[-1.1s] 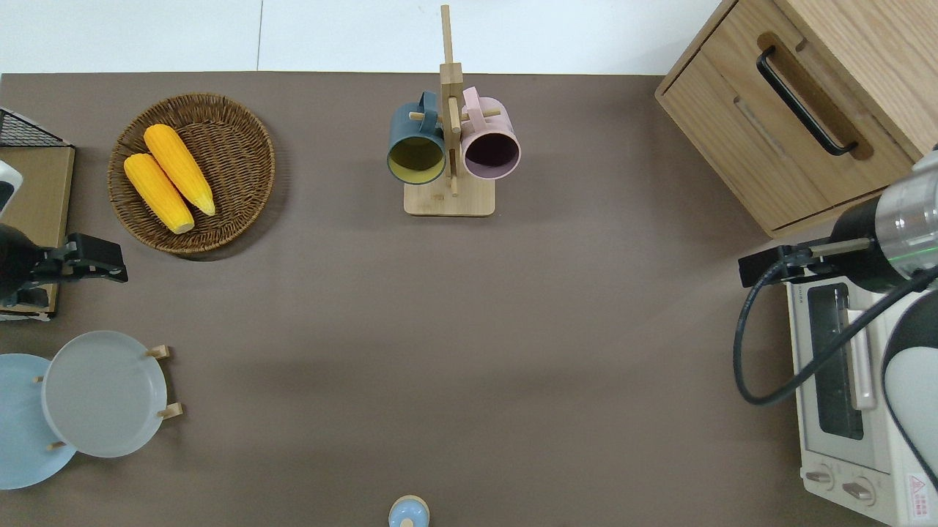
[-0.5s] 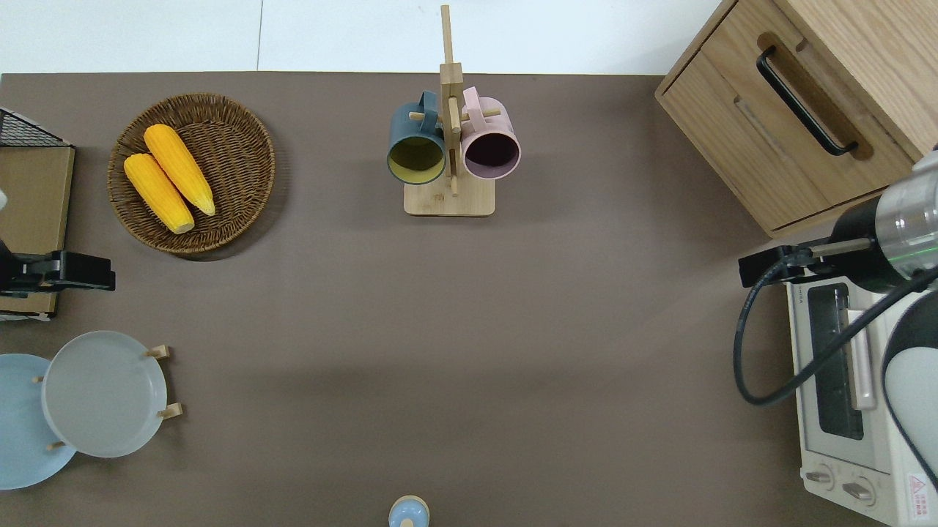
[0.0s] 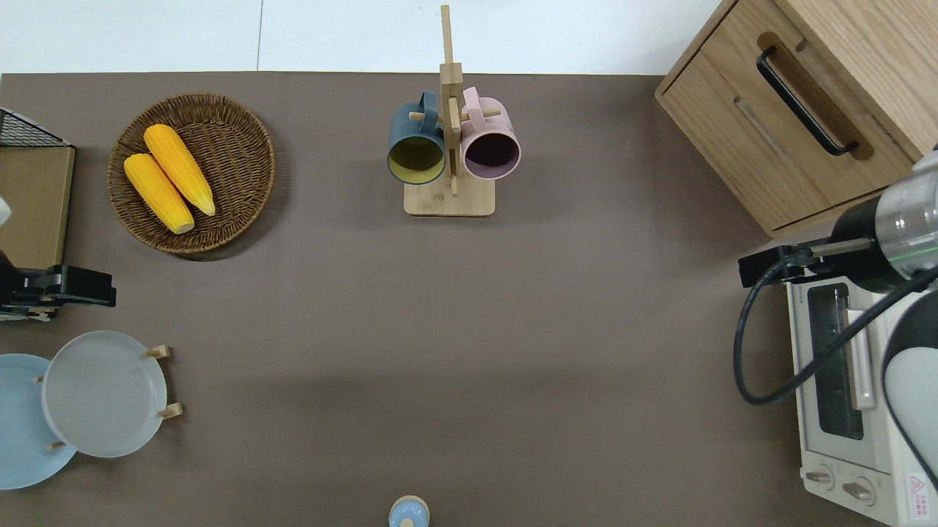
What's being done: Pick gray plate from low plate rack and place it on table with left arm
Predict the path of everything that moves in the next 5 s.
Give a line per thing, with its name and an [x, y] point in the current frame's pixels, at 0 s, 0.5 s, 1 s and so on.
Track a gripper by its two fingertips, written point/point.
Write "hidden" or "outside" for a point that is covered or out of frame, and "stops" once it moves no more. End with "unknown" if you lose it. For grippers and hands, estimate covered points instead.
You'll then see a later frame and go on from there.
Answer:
gray plate: [104, 394] [104, 394] [104, 394] [104, 394] [104, 394] [104, 394] [101, 393] [91, 392] [78, 388] [111, 372] [145, 356]
robot's left gripper: [110, 299]/[29, 307] [85, 321]/outside [81, 354]/outside [68, 381]/outside [82, 393]/[9, 399] [68, 398]/[43, 401] [58, 400]/[48, 402] [43, 402]/[32, 404] [26, 398]/[15, 400] [59, 380]/[49, 383] [89, 370]/[81, 374]

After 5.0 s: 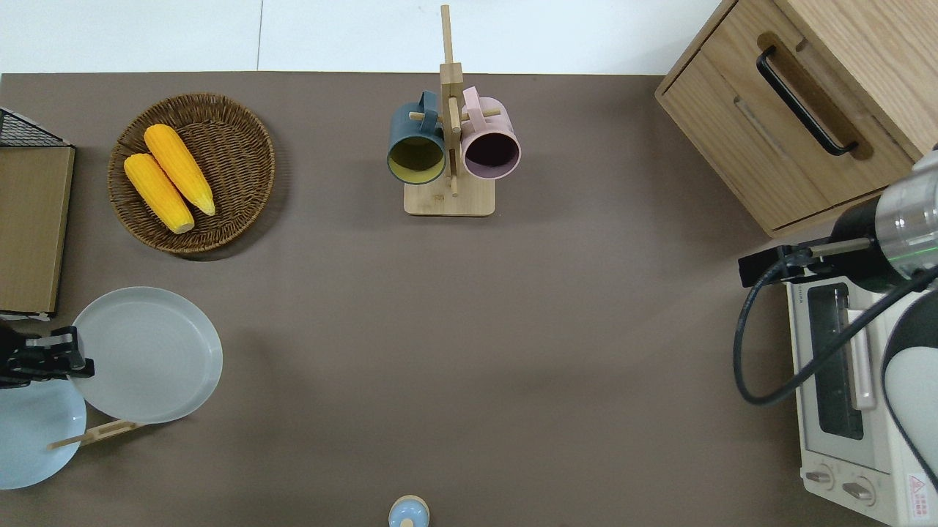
gray plate: [145, 356] [180, 357] [215, 359] [241, 368] [257, 380] [272, 384] [286, 385] stops
robot's left gripper: [89, 370]/[81, 374] [137, 360]/[129, 364] [172, 366]/[165, 369] [197, 383]/[190, 386] [214, 394]/[208, 396] [223, 398]/[217, 400] [250, 396]/[217, 408] [247, 367]/[195, 385] [193, 315]/[132, 332] [127, 300]/[53, 318] [83, 307]/outside

